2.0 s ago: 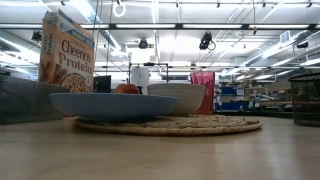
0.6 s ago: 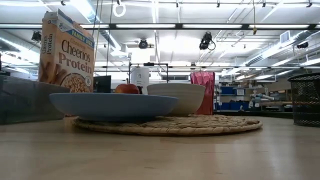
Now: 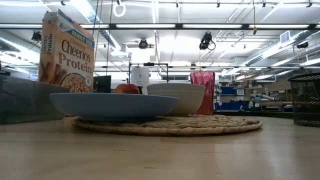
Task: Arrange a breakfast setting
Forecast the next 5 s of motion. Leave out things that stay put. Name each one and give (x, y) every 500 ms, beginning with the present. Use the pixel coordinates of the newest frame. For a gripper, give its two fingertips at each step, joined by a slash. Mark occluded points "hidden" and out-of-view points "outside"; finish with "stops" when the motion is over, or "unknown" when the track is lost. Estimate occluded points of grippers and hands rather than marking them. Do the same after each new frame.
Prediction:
metal spoon: hidden hidden hidden hidden hidden hidden (225, 81) (223, 89) (221, 98) (222, 104) (225, 106)
robot's right gripper: outside outside outside outside outside (240, 16)/(241, 16) (240, 66)/(241, 67) (240, 93)/(241, 93) (229, 86)/(230, 86) (237, 93)/(237, 93) (230, 90)/(231, 90)

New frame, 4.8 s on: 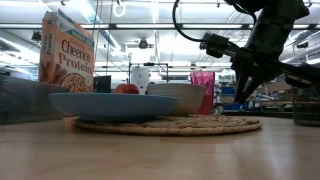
metal spoon: (225, 106) (225, 105) (226, 107) (225, 106) (222, 108) (225, 110) (226, 111) (226, 113) (226, 114) stops
robot's right gripper: (239, 99)/(240, 100) (236, 96)/(236, 96) (241, 101)/(243, 102) (237, 95)/(237, 95) (232, 103)/(232, 104) (240, 110)/(244, 113) (243, 106)/(252, 111) (238, 108)/(249, 114) (228, 98)/(239, 104) (218, 112)/(227, 114) (222, 114)/(228, 115)

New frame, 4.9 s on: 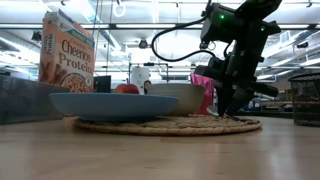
robot's left gripper: outside outside outside outside outside (134, 6)/(134, 5) (108, 10)/(107, 9) (76, 23)/(74, 22) (70, 24)/(68, 23) (66, 32)/(65, 32) (69, 32)/(67, 31)
robot's right gripper: (221, 114)/(228, 115) (222, 114)/(229, 116) (222, 72)/(230, 74) outside outside outside outside (258, 33)/(258, 33) stops

